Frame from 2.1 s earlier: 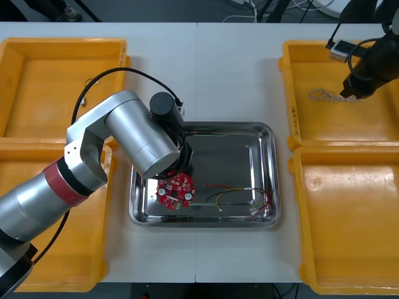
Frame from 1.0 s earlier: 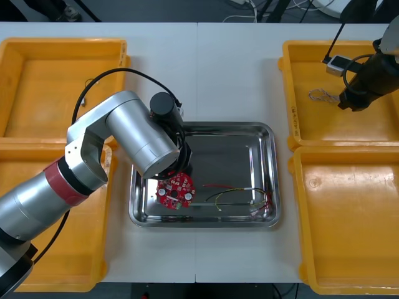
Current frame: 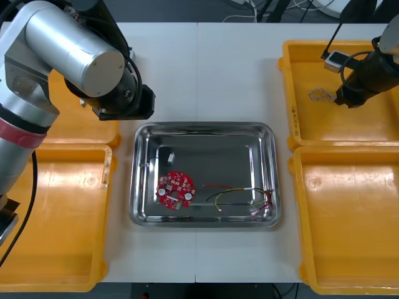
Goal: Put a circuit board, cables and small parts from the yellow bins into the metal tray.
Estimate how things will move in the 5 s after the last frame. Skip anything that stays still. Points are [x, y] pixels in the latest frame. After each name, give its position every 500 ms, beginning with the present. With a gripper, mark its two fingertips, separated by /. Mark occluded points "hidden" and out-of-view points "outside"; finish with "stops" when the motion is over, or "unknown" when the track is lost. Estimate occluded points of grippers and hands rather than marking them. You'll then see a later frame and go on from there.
twisted white wire: [334, 96] [334, 96] [334, 96] [333, 98] [331, 100] [327, 100] [336, 96] [347, 85] [346, 68] [333, 67] [306, 72]
robot's left gripper: [148, 114]/[127, 115] [120, 103]/[99, 103] [98, 95]/[78, 97] [88, 96]/[69, 96] [83, 96]/[64, 97] [83, 95]/[65, 96] [85, 95]/[67, 96] [89, 96]/[71, 97] [92, 94]/[74, 95] [93, 96]/[76, 97] [93, 98]/[76, 98]
robot's right gripper: [336, 102]/[345, 91] [334, 102]/[343, 90] [332, 106]/[341, 95] [333, 101]/[335, 100] [333, 101]/[333, 100] [328, 100]/[328, 100] [349, 90]/[349, 90] [367, 81]/[367, 81] [369, 52]/[369, 52] [357, 55]/[357, 55] [326, 62]/[327, 61]

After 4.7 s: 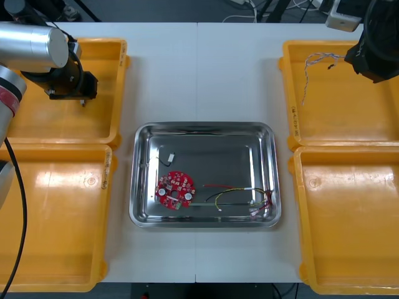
twisted white wire: [327, 69] [293, 73] [279, 100] [266, 123] [261, 140] [257, 150] [250, 155] [244, 152] [242, 151] stops
small silver part with black lead: [87, 92] [87, 93] [87, 94] [87, 94] [88, 93] [93, 87] [109, 82] [134, 87] [147, 91] [150, 92] [151, 93]
robot's left gripper: [93, 96]/[76, 96] [93, 99]/[76, 100] [88, 98]/[82, 99] [87, 99]/[83, 99] [87, 100]/[83, 100] [91, 91]/[87, 90] [109, 85]/[105, 84] [134, 90]/[130, 88] [146, 94]/[142, 93] stops
robot's right gripper: [346, 60]/[346, 59] [315, 66]/[315, 65] [284, 97]/[284, 97] [282, 122]/[282, 122] [278, 135]/[278, 134] [268, 147]/[268, 147] [264, 154]/[264, 154] [251, 144]/[251, 144] [247, 144]/[247, 144] [242, 151]/[251, 140] [246, 157]/[258, 142]

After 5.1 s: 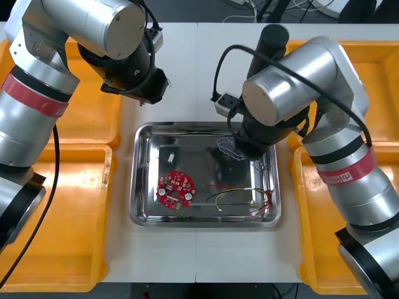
small silver part with black lead: [151, 93] [156, 95] [176, 112] [188, 132] hidden hidden hidden hidden hidden [191, 149] [191, 149]
robot's left gripper: [149, 96]/[145, 95] [154, 98]/[149, 97] [173, 115]/[168, 114] [184, 137]/[180, 136] [188, 151]/[184, 150] [187, 151]/[183, 151] [187, 151]/[183, 151] [196, 151]/[177, 149] [194, 155]/[175, 153] [186, 150]/[166, 149] [163, 136]/[142, 132]
robot's right gripper: [244, 153]/[257, 137] [273, 120]/[287, 105] [324, 104]/[339, 89] [352, 103]/[372, 91] [367, 125]/[391, 117] [384, 150]/outside outside [395, 157]/outside [394, 159]/outside [394, 167]/outside [393, 170]/outside

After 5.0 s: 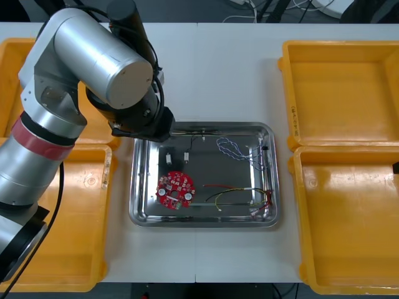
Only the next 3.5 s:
robot's left gripper: [163, 136]/[142, 132] [133, 115]/[112, 114] [97, 112]/[75, 112] [63, 126]/[40, 124] [43, 141]/[19, 141] [26, 164]/[1, 164] [24, 169]/[0, 168] [26, 158]/[3, 159]

